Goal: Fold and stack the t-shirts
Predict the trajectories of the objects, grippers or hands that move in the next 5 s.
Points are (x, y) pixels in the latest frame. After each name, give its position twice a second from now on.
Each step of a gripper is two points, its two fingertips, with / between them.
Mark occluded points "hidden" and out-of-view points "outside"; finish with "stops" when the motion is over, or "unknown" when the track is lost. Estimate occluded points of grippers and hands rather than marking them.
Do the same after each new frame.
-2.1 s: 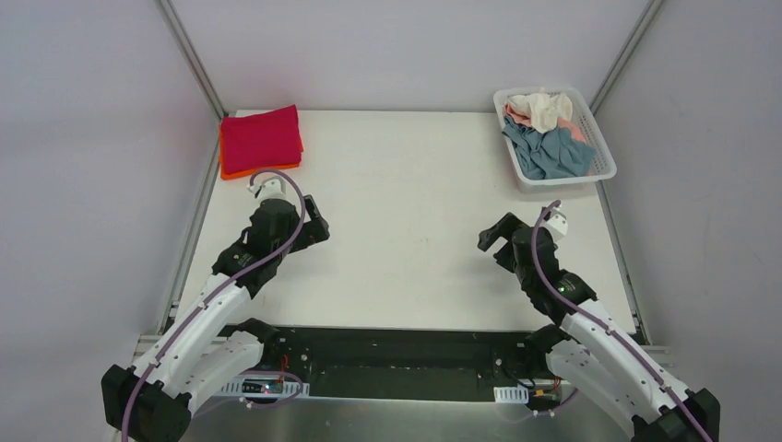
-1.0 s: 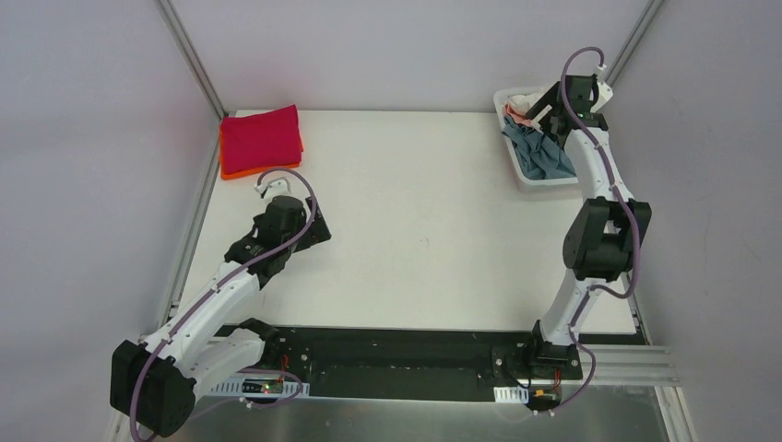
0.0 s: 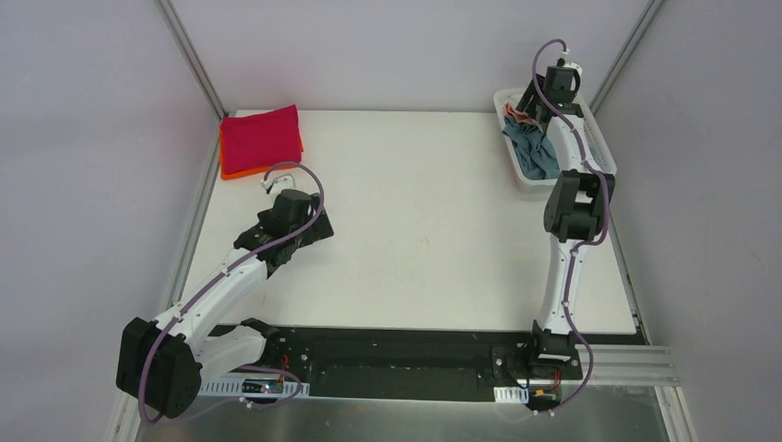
cream t-shirt: (541, 110) (546, 102) (553, 82) (563, 65) (564, 60) (562, 66) (486, 100) (389, 219) (391, 237) stops
robot's left gripper: (291, 235)/(326, 224) (291, 233)/(326, 222) (291, 230)/(325, 218) (289, 227)/(323, 215) (289, 228)/(324, 216) (291, 228)/(325, 216) (292, 228)/(326, 217) (287, 243)/(320, 229) (291, 256)/(322, 239) (287, 263)/(315, 242) (316, 251)/(327, 242)
robot's right gripper: (525, 106)/(545, 115) (545, 99)/(546, 100) (570, 54)/(570, 55) outside outside outside outside (431, 118)/(432, 118) (464, 221)/(477, 226) (480, 205)/(508, 221) (470, 229)/(497, 244)

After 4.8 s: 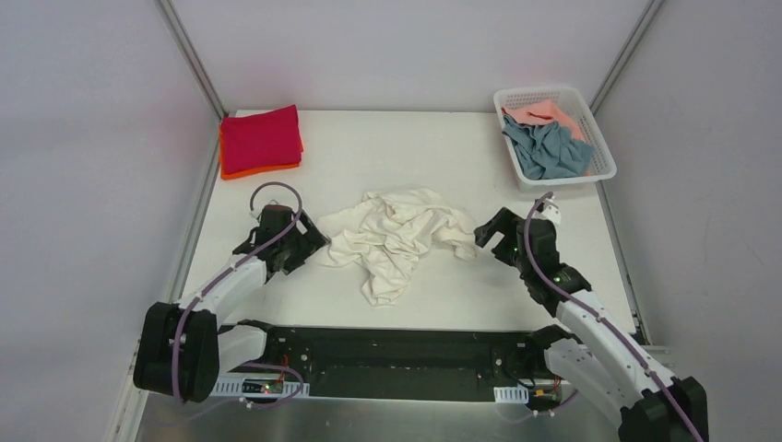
cream t-shirt: (392, 237) (392, 237) (379, 219) (380, 213) (373, 244) (391, 248) (400, 238) (403, 225) stops
robot's left gripper: (304, 259)/(327, 241) (324, 245)/(325, 244) (300, 195)/(300, 194) (230, 153)/(231, 153) (190, 166)/(191, 166) (267, 163)/(268, 163) (308, 161)/(309, 160) (300, 158)/(309, 154) (292, 151)/(322, 137) (274, 242)/(304, 220) (279, 293)/(302, 268)
robot's right gripper: (477, 229)/(505, 245) (463, 235)/(468, 237) (485, 188)/(485, 188) (547, 153)/(548, 153) (584, 186)/(584, 186) (515, 170)/(515, 170) (481, 171)/(482, 171) (474, 149)/(476, 149) (466, 133)/(498, 141) (498, 180)/(522, 202) (501, 212)/(521, 239)

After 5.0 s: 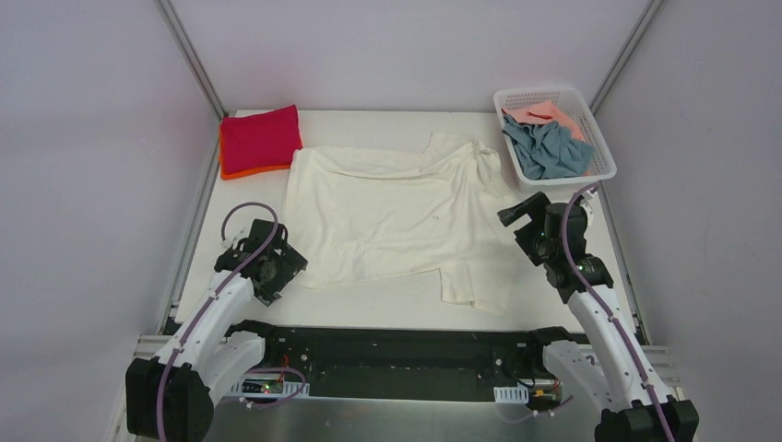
cream t-shirt: (402, 220) (402, 220) (402, 220) (402, 220) (402, 219) (415, 193) (426, 174) (414, 201) (415, 248) (396, 271) (402, 268)
robot's left gripper: (279, 293)/(302, 268) (295, 272)/(295, 271) (297, 266)/(297, 266) (297, 267)/(297, 266) (297, 265)/(298, 264) (295, 226)/(295, 226) (251, 139)/(251, 138) (187, 124)/(188, 123) (183, 132)/(183, 131) (278, 173)/(278, 173) (294, 183)/(294, 183)
robot's right gripper: (501, 212)/(521, 239) (496, 223)/(517, 250) (495, 285)/(519, 307) (489, 297)/(508, 313) (492, 299)/(494, 301) (505, 224)/(506, 224) (575, 134)/(575, 134) (670, 102)/(670, 102) (680, 99)/(680, 99) (505, 142)/(505, 142) (479, 163)/(480, 163)

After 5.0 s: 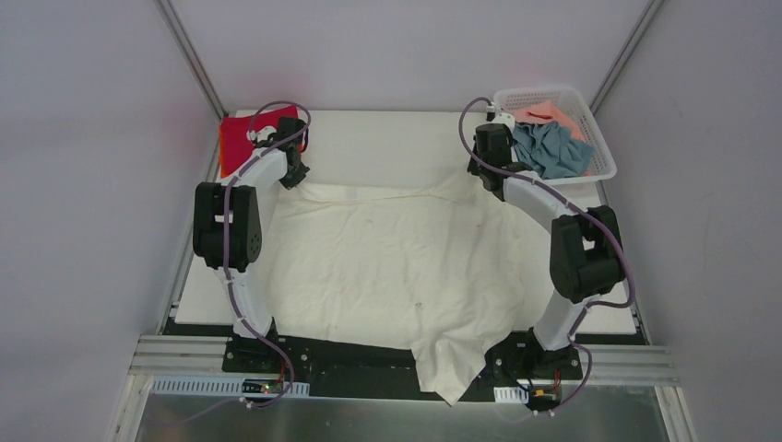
robot's left gripper: (294, 183)/(294, 182) (285, 178)/(307, 159) (280, 177)/(306, 154) (302, 204)/(328, 185) (303, 186)/(329, 168) (297, 157)/(322, 139) (300, 165)/(328, 148) (311, 210)/(342, 197) (310, 218)/(340, 206) (307, 214)/(338, 201) (303, 207)/(332, 193)
robot's right gripper: (478, 161)/(478, 161) (465, 146)/(484, 151) (452, 164)/(482, 177) (434, 187)/(459, 205) (433, 172)/(458, 189) (429, 120)/(450, 138) (440, 137)/(464, 155) (435, 165)/(459, 183) (427, 117)/(449, 135) (450, 154)/(479, 169) (463, 199)/(493, 210)

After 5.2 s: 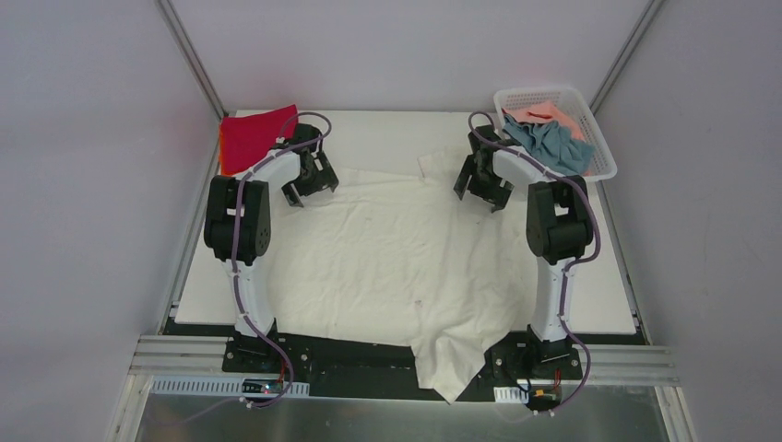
cream t-shirt: (402, 256) (402, 242) (403, 227) stops
robot's left gripper: (302, 203)/(331, 190) (301, 188)/(329, 173) (302, 185)/(329, 171) (288, 193)/(319, 176) (262, 297)/(286, 267) (267, 316)/(279, 292) (270, 312)/(276, 300) (275, 293)/(275, 292) stops
robot's right gripper: (464, 198)/(494, 209) (464, 172)/(492, 185) (463, 154)/(489, 168) (457, 158)/(489, 167) (473, 213)/(504, 230) (473, 211)/(503, 230) (472, 212)/(502, 231) (467, 232)/(500, 248) (471, 327)/(500, 330) (460, 345)/(480, 348) (465, 347)/(466, 347)

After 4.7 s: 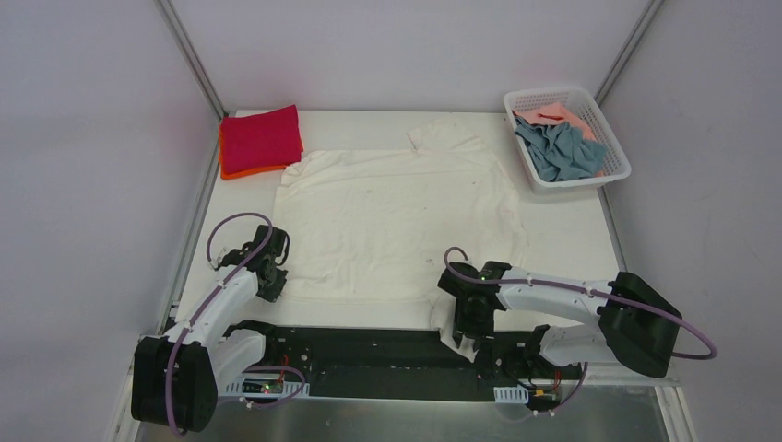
cream t-shirt: (403, 226) (403, 230) (403, 234) (403, 231) (403, 218) (403, 212) stops
robot's left gripper: (274, 292)/(275, 291) (275, 289)/(275, 289) (272, 293)/(273, 292) (277, 282)/(278, 282) (278, 261)/(279, 261) (276, 247)/(277, 247) (274, 240)/(274, 239) (274, 235)/(275, 234) (271, 240)/(280, 228) (266, 229)/(290, 202) (291, 253)/(318, 229)
robot's right gripper: (459, 346)/(474, 348) (474, 346)/(474, 346) (489, 355)/(489, 355) (485, 307)/(485, 308) (486, 257)/(487, 258) (490, 230)/(490, 231) (489, 221)/(489, 221) (485, 217)/(486, 217) (481, 207)/(482, 208) (470, 190)/(499, 209) (450, 220)/(475, 240)

